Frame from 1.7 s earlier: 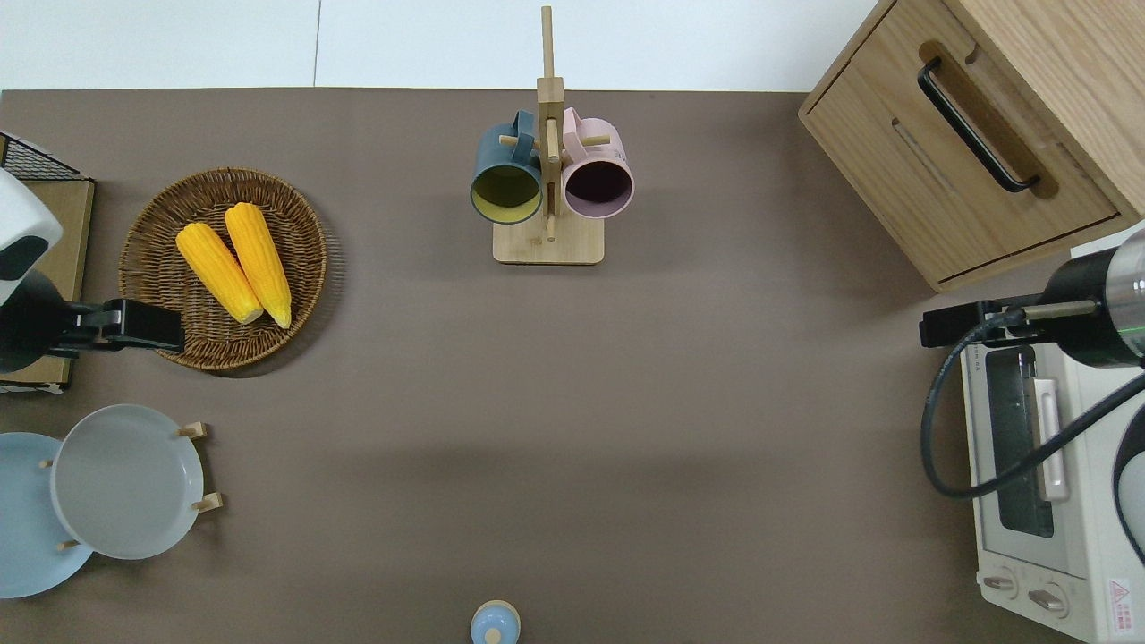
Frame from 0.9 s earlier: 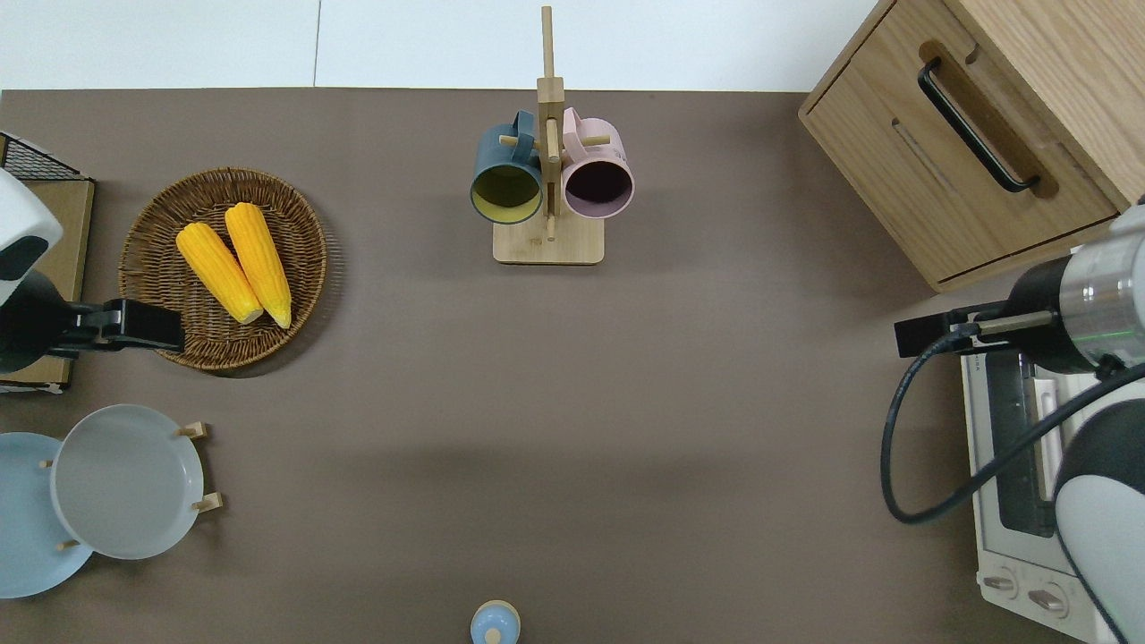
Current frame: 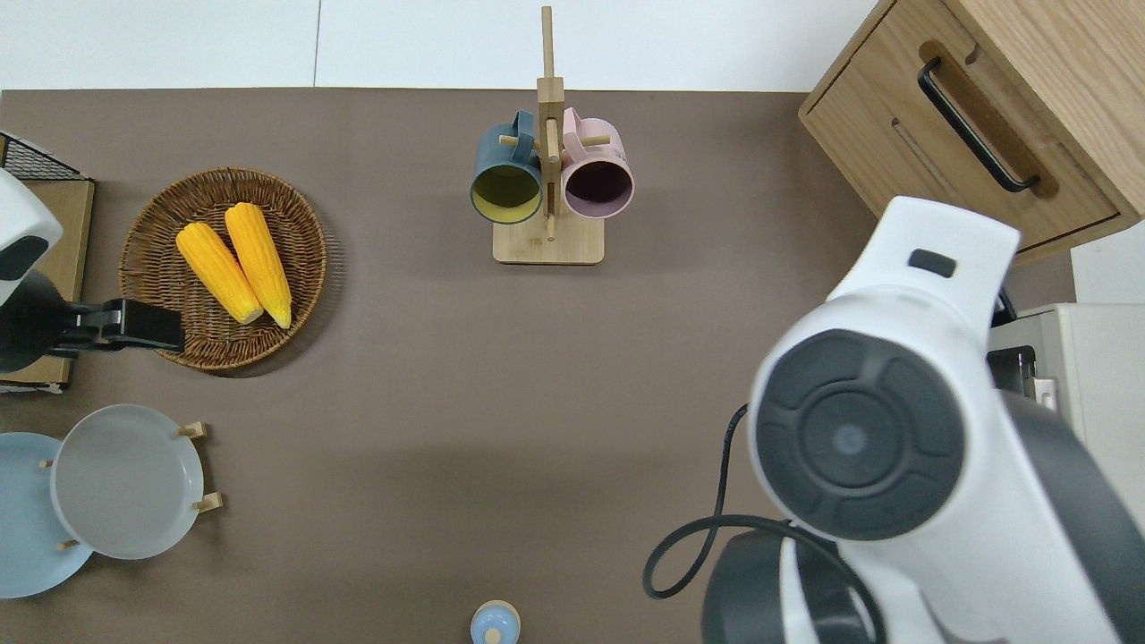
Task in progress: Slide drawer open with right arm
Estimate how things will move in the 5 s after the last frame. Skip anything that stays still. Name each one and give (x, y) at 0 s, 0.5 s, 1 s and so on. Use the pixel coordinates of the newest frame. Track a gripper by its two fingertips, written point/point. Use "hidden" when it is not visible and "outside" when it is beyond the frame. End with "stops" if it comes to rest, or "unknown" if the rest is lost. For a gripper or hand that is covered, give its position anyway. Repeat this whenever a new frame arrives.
robot's right gripper: (962, 304)/(854, 343) (944, 275)/(847, 322) (917, 256)/(835, 296) (869, 244)/(810, 275) (870, 233)/(817, 260) (877, 225)/(826, 250) (892, 218)/(840, 244) (907, 204)/(854, 228) (920, 179)/(867, 207) (936, 151)/(886, 185) (959, 126)/(913, 162)

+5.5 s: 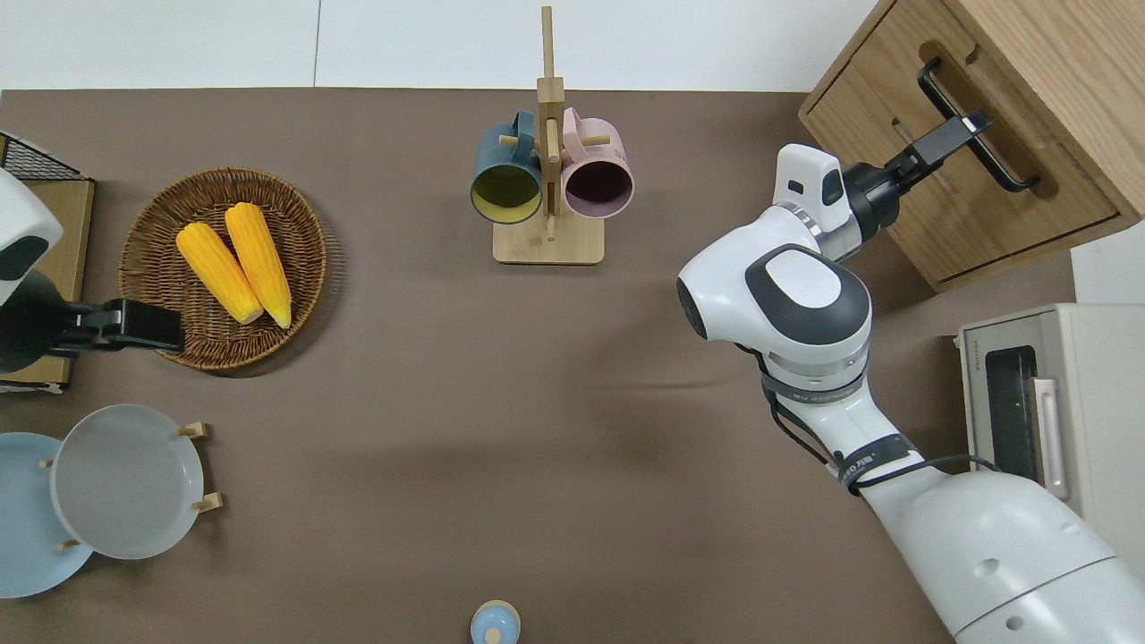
wooden drawer with black handle: (1066, 75) (1066, 75) (1066, 75) (1065, 76) (1050, 87) (1015, 109) (976, 133) (945, 155) (918, 174) (904, 185) (899, 190)
small green carton: hidden hidden hidden hidden hidden (993, 149) (951, 177) (917, 200) (888, 223) (874, 235) (869, 240)
robot's right gripper: (990, 113)/(942, 152) (1000, 110)/(954, 147) (994, 116)/(977, 130) (992, 117)/(983, 124) (974, 129)/(964, 136) (934, 157)/(925, 164) (881, 192)/(873, 198) (848, 216)/(841, 221) (816, 242)/(810, 247) (796, 261)/(790, 266) (793, 265)/(787, 270)

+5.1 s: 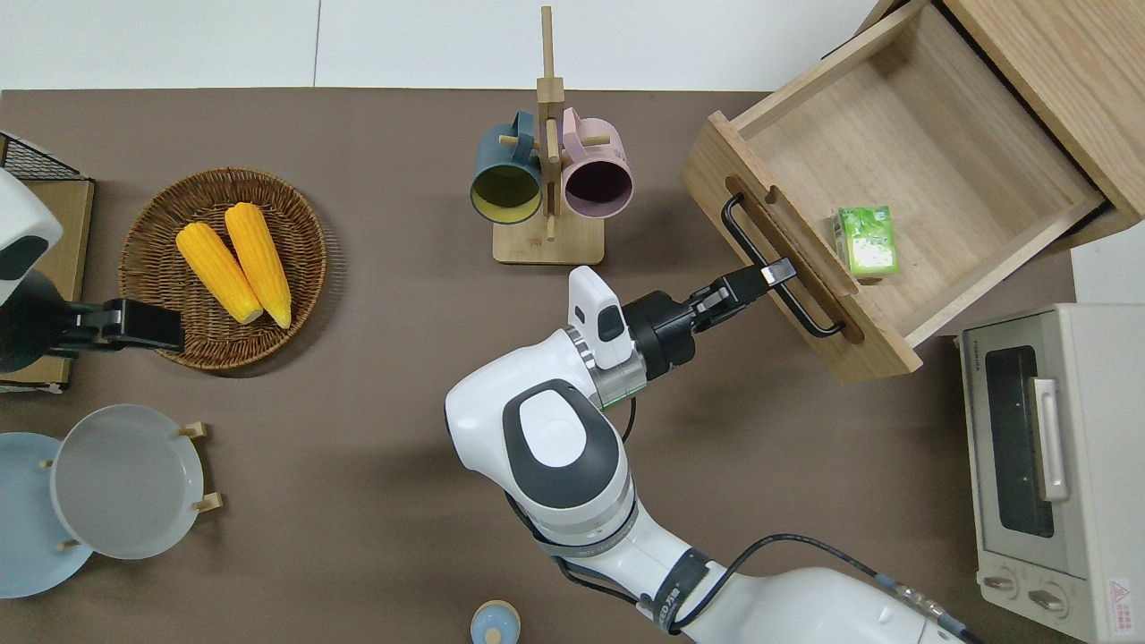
robot's right gripper: (793, 265)/(786, 270) (796, 274)/(769, 295) (799, 272)/(767, 296) (782, 279)/(748, 303) (764, 290)/(709, 321) (818, 293)/(726, 329) (918, 311)/(817, 340) (954, 369)/(857, 391) (986, 368)/(892, 389) (1011, 364)/(917, 382) (1013, 361)/(917, 380)

